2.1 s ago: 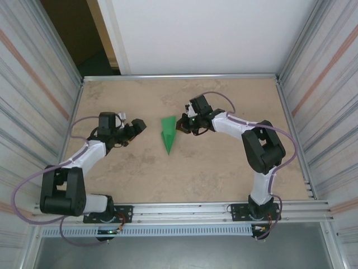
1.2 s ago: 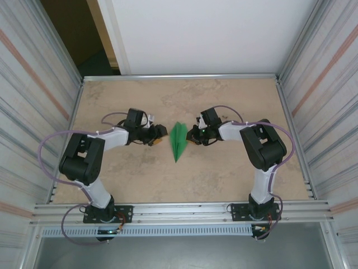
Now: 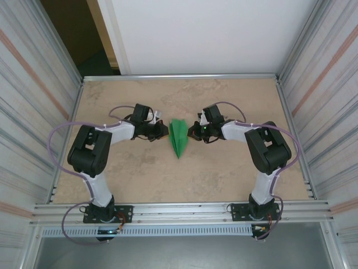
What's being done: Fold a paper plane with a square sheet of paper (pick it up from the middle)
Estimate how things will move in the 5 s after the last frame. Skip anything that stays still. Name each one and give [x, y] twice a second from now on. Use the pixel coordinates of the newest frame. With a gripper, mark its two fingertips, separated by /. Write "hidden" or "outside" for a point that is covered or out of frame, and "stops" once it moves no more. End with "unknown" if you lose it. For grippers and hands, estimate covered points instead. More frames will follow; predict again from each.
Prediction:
green paper plane: [178, 135] [177, 137] [176, 139] [176, 139] [176, 139] [176, 140] [176, 140] [183, 137] [189, 132] [195, 127] [200, 123]
robot's left gripper: [170, 134]/[170, 134] [166, 138]/[166, 138] [166, 137]/[166, 137] [166, 137]/[167, 137] [167, 137]/[167, 137] [167, 137]/[167, 137] [167, 137]/[167, 137] [159, 134]/[162, 132] [140, 133]/[151, 127] [138, 135]/[151, 128] [136, 136]/[151, 129]
robot's right gripper: [187, 135]/[188, 135] [188, 135]/[189, 136] [190, 135]/[196, 138] [171, 143]/[180, 145] [169, 145]/[179, 146] [171, 145]/[178, 146] [173, 145]/[177, 146] [178, 145]/[179, 145] [198, 126]/[198, 126] [197, 128]/[202, 128] [197, 128]/[202, 128]

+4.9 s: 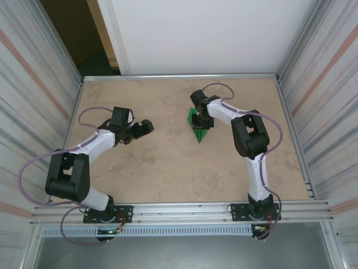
green paper plane: [200, 123] [199, 122] [199, 122] [199, 121] [196, 118] [196, 118] [195, 118] [193, 117] [193, 115] stops
robot's left gripper: [136, 136]/[151, 129] [136, 136]/[151, 129] [136, 136]/[151, 129] [137, 136]/[152, 129] [138, 137]/[153, 130] [139, 137]/[154, 130] [139, 137]/[154, 130] [139, 138]/[154, 131] [139, 138]/[154, 131] [139, 137]/[154, 130] [132, 129]/[148, 123]
robot's right gripper: [197, 128]/[202, 128] [197, 129]/[201, 129] [197, 130]/[199, 130] [196, 122]/[197, 122] [193, 122]/[196, 122] [192, 122]/[197, 122] [190, 122]/[196, 123] [189, 124]/[197, 124] [189, 122]/[198, 122] [189, 121]/[198, 120] [190, 106]/[205, 106]

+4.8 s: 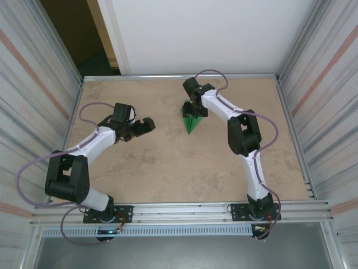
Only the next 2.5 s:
robot's left gripper: [137, 134]/[153, 127] [110, 125]/[129, 118] [94, 134]/[113, 128] [103, 128]/[122, 127] [112, 123]/[130, 125] [111, 125]/[129, 126]
robot's right gripper: [188, 116]/[200, 115] [220, 104]/[241, 107] [258, 125]/[278, 134] [245, 124]/[263, 128] [240, 123]/[258, 126] [240, 122]/[259, 125]

